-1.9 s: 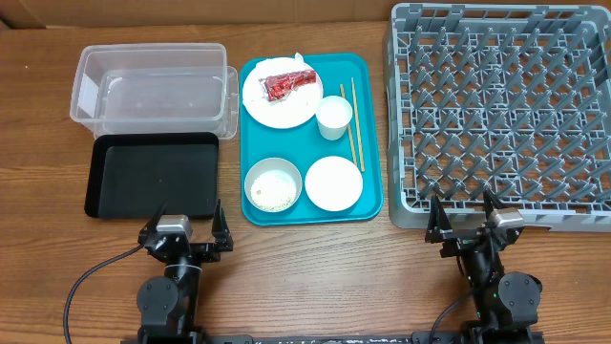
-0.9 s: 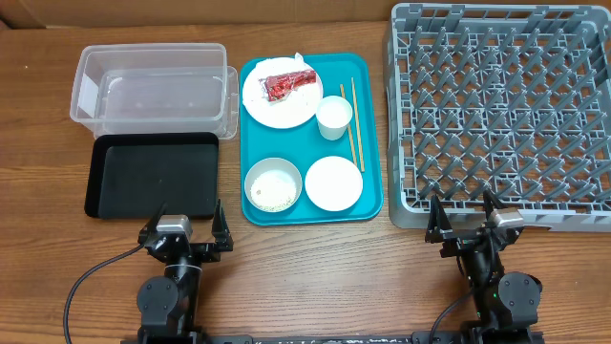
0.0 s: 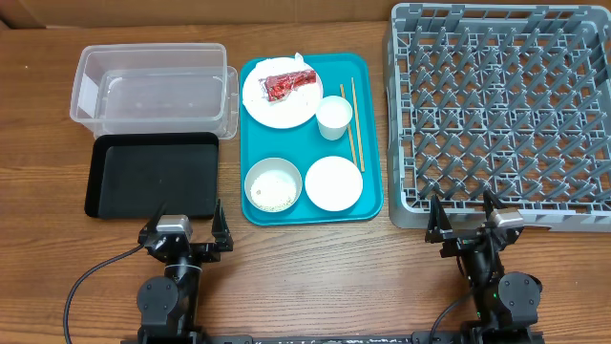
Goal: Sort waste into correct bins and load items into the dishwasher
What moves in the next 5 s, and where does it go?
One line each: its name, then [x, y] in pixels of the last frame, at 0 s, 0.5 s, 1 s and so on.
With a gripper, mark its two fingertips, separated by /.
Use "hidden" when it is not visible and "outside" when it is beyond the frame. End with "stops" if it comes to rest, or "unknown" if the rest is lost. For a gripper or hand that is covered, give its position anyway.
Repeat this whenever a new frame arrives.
robot's left gripper: [168, 203]/[218, 202] [168, 203]/[218, 202] [168, 203]/[218, 201] [165, 195]/[216, 194] [152, 184]/[211, 187] [162, 132]/[220, 139] [199, 63]/[253, 80] [233, 27]/[279, 47] [276, 54]/[306, 84] [277, 65]/[306, 93] [278, 86]/[303, 109]
robot's right gripper: [434, 195]/[483, 190] [435, 195]/[483, 190] [435, 195]/[483, 190] [436, 193]/[486, 185] [451, 190]/[507, 178] [449, 166]/[505, 159] [439, 134]/[494, 134] [423, 142]/[473, 143] [421, 152]/[471, 153] stops

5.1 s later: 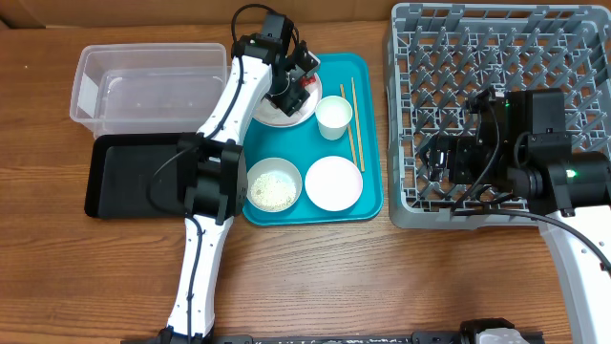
red wrapper: [291, 84] [290, 83] [265, 33] [173, 60] [149, 85] [158, 88] stops
white paper napkin: [283, 88] [282, 88] [243, 84] [178, 98] [160, 101] stops
robot's left gripper: [282, 91]/[298, 106] [285, 96]/[285, 96] [249, 58]/[249, 58] [156, 72]/[156, 72] [144, 92]/[145, 81] [132, 92]/[152, 53] [109, 50]/[161, 23] [209, 99]/[258, 93] [267, 155]/[295, 149] [283, 158]/[298, 152] [284, 169]/[295, 165]
robot's right gripper: [421, 154]/[471, 156] [421, 152]/[470, 153] [421, 151]/[470, 152] [421, 151]/[470, 153] [420, 151]/[469, 153] [420, 151]/[469, 153] [404, 144]/[447, 144] [402, 138]/[445, 137] [402, 143]/[444, 144] [400, 148]/[442, 151] [400, 150]/[443, 153]

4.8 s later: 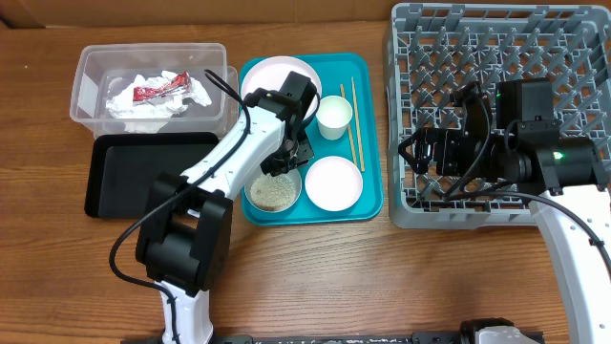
grey bowl: [273, 184] [269, 185] [265, 181] [228, 164] [181, 160] [158, 167] [173, 168] [162, 162] [157, 150] [158, 149] [195, 145]
white rice: [273, 190] [269, 190] [265, 185] [225, 169] [177, 164] [153, 173] [164, 181] [153, 191] [153, 191] [156, 189] [157, 188]
robot's left gripper: [282, 169]/[295, 165] [286, 171]/[293, 169] [291, 176]/[292, 176] [274, 150]/[274, 150] [186, 139]/[186, 139] [171, 154]/[172, 154] [179, 158]/[179, 158] [157, 156]/[157, 155] [147, 141]/[147, 141] [145, 138]/[145, 138] [170, 142]/[170, 142]

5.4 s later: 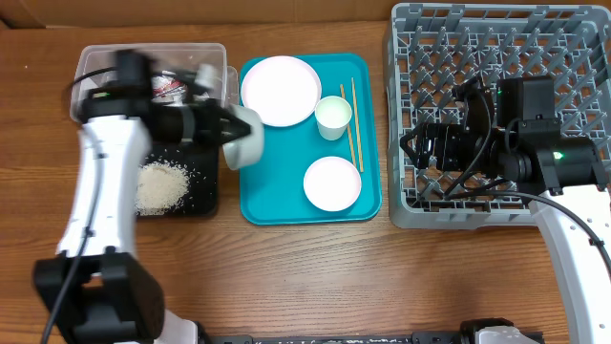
grey bowl: [243, 138] [259, 155] [273, 169] stops
white cup: [334, 118] [334, 118] [334, 118] [334, 118] [334, 118] [334, 118] [333, 108] [331, 98] [331, 90] [334, 84] [331, 78]
robot's left gripper: [251, 131]/[252, 131] [301, 162]/[301, 162] [285, 168]/[307, 171] [291, 137]/[324, 142] [302, 103]/[341, 111] [312, 115]/[332, 117] [316, 120]/[316, 120] [308, 96]/[308, 96] [324, 86]/[324, 86] [326, 84]/[326, 84] [326, 81]/[326, 81]
robot's right gripper: [402, 143]/[445, 146] [402, 144]/[445, 146] [401, 144]/[445, 147] [401, 144]/[445, 147] [401, 143]/[445, 146] [401, 144]/[445, 146] [400, 142]/[443, 144] [375, 121]/[403, 112] [347, 122]/[355, 105] [342, 106]/[345, 89] [340, 101]/[342, 88]

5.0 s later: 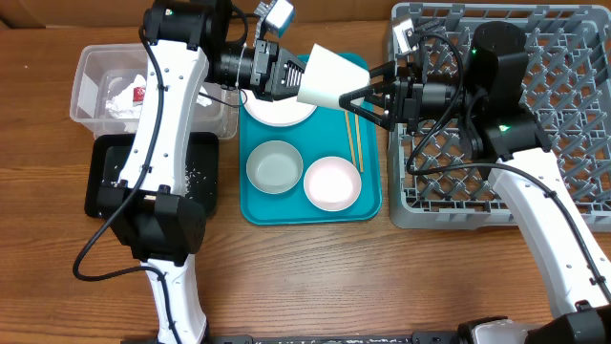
white cup: [331, 78] [354, 72] [415, 120] [432, 160] [433, 184] [426, 188] stops
small pink bowl: [332, 183] [332, 183] [332, 183] [332, 183] [332, 183] [332, 183] [332, 183] [332, 183] [331, 179] [349, 117] [380, 63]
robot's left gripper: [326, 81]/[326, 81] [325, 84]/[326, 81] [316, 94]/[320, 93] [274, 105]/[281, 104] [268, 105]/[276, 105] [264, 104]/[278, 104] [189, 71]/[223, 66] [163, 74]/[210, 63] [161, 76]/[217, 63] stops
robot's right gripper: [340, 101]/[342, 88] [364, 90]/[367, 84] [417, 127]/[433, 141] [431, 171]/[463, 184] [423, 184]/[457, 196] [412, 159]/[456, 176] [344, 145]/[384, 141] [345, 169]/[368, 164] [355, 175]/[356, 175] [370, 134]/[370, 134] outside

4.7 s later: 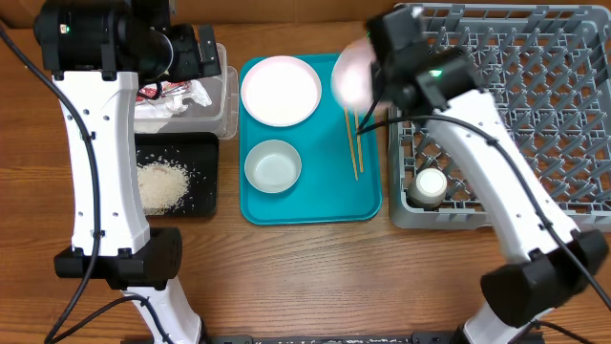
small pink bowl: [361, 76] [392, 54] [423, 32] [442, 19] [441, 19] hidden hidden [428, 21] [418, 24] [411, 33] [407, 39]
robot's right gripper: [410, 64]/[410, 64] outside [460, 3]/[461, 3] [464, 11]/[464, 11] [457, 8]/[457, 8] [452, 5]/[452, 5] [458, 6]/[458, 6] [444, 16]/[454, 13] [424, 19]/[437, 16] [409, 30]/[426, 25] [387, 33]/[415, 25]

